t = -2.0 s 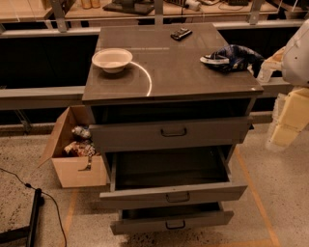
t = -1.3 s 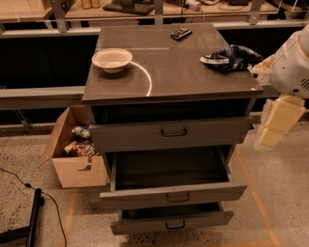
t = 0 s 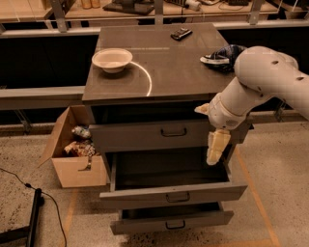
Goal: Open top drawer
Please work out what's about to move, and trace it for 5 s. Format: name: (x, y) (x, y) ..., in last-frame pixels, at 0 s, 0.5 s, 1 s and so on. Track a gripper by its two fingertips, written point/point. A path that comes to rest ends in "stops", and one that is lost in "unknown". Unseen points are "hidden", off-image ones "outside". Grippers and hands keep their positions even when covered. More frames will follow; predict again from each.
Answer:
gray top drawer: (171, 129) (171, 129) (171, 129) (171, 129) (171, 129) (172, 131) (172, 135) (173, 137) stops
robot gripper: (195, 110)/(211, 163) (192, 114)/(207, 164) (191, 112)/(205, 161) (188, 112)/(201, 159) (186, 116)/(198, 158) (185, 122)/(192, 151) (185, 132)/(191, 147) (186, 135)/(192, 150) (188, 134)/(192, 141) (189, 114)/(201, 147) (190, 111)/(201, 142)

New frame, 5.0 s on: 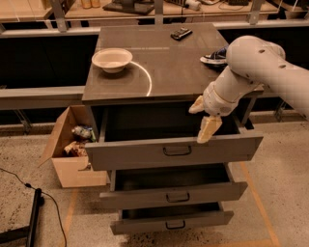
gray top drawer: (173, 139) (173, 139) (173, 139) (173, 139) (173, 139) (173, 139) (174, 140) (175, 144) (176, 148) (176, 151) (177, 151)
robot gripper: (190, 111)/(201, 142) (191, 118)/(195, 130) (190, 121)/(192, 124) (186, 125)/(189, 128) (184, 130)/(187, 133) (184, 134)/(187, 137) (183, 136)/(186, 139) (183, 142)/(186, 145) (183, 147)/(186, 151) (182, 151)/(185, 155) (180, 153)/(183, 156)

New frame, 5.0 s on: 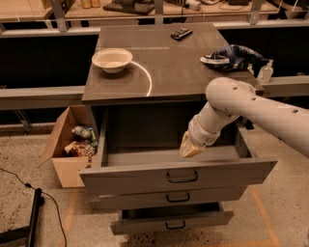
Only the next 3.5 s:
gray top drawer: (177, 151) (177, 152) (178, 156) (179, 159) (179, 162) (180, 165) stops
robot gripper: (180, 153)/(183, 156) (183, 160)/(187, 164) (189, 167)/(193, 170) (194, 173)/(200, 176) (200, 178)/(205, 180) (204, 181)/(209, 184) (205, 181)/(210, 184) (216, 160)/(221, 163)

